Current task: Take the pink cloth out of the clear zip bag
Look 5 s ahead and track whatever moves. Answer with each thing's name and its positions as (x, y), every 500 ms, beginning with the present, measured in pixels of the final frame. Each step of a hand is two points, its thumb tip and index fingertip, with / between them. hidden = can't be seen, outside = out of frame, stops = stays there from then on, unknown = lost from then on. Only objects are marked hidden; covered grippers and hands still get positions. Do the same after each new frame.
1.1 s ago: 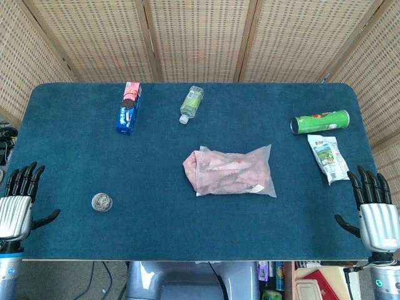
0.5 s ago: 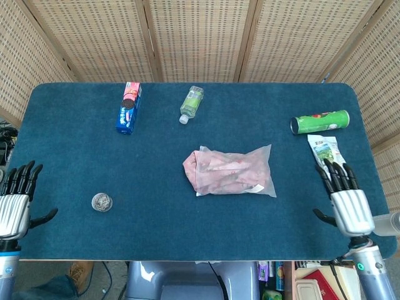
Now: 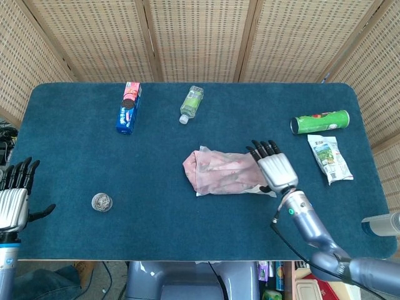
pink floral cloth: (225, 172) (225, 172) (225, 172) (220, 172) (197, 161) (187, 156) (187, 156) (188, 157) (189, 158) (190, 158) (196, 157)
clear zip bag: (235, 171) (235, 171) (235, 172) (230, 174) (209, 164) (199, 161) (199, 161) (200, 161) (200, 162) (197, 162) (200, 161)
left hand: (55, 205)/(39, 161) (54, 203)/(39, 159) (56, 204)/(42, 160) (66, 193)/(55, 148) (106, 169)/(108, 133) (136, 160)/(142, 128) (151, 163)/(159, 134) (155, 163)/(166, 138) (158, 160)/(168, 141) (161, 156)/(170, 138) (168, 151)/(177, 133)
right hand: (261, 188)/(248, 148) (232, 188)/(219, 151) (229, 189)/(216, 158) (222, 180)/(214, 164) (202, 169)/(194, 152) (193, 164)/(185, 148) (192, 164)/(185, 148) (193, 164)/(185, 148) (193, 165)/(185, 149) (211, 177)/(199, 142) (244, 181)/(223, 146)

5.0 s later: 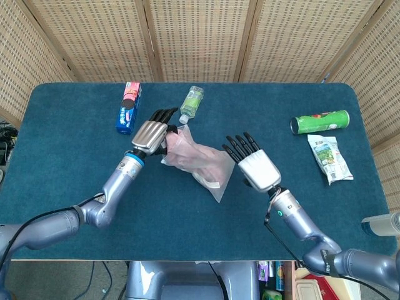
pink floral cloth: (196, 157) (199, 156) (200, 156) (199, 156) (200, 156) (195, 152) (189, 144) (136, 125) (112, 123) (115, 133) (117, 136)
clear zip bag: (200, 161) (203, 160) (203, 160) (202, 159) (203, 157) (205, 155) (215, 153) (253, 140) (266, 138) (259, 146) (257, 148)
left hand: (168, 151)/(177, 133) (173, 149)/(183, 130) (174, 150)/(183, 131) (172, 152)/(182, 132) (172, 150)/(180, 133) (166, 143)/(173, 126) (155, 131)/(160, 116) (99, 106)/(101, 85) (74, 111)/(78, 92) (53, 137)/(38, 92) (43, 190)/(19, 144)
right hand: (244, 181)/(223, 146) (226, 194)/(230, 179) (209, 199)/(225, 190) (204, 190)/(215, 183) (212, 185)/(216, 178) (218, 181)/(222, 175) (236, 175)/(240, 169) (273, 162)/(278, 156) (283, 159)/(290, 151) (297, 173)/(288, 150) (316, 209)/(314, 170)

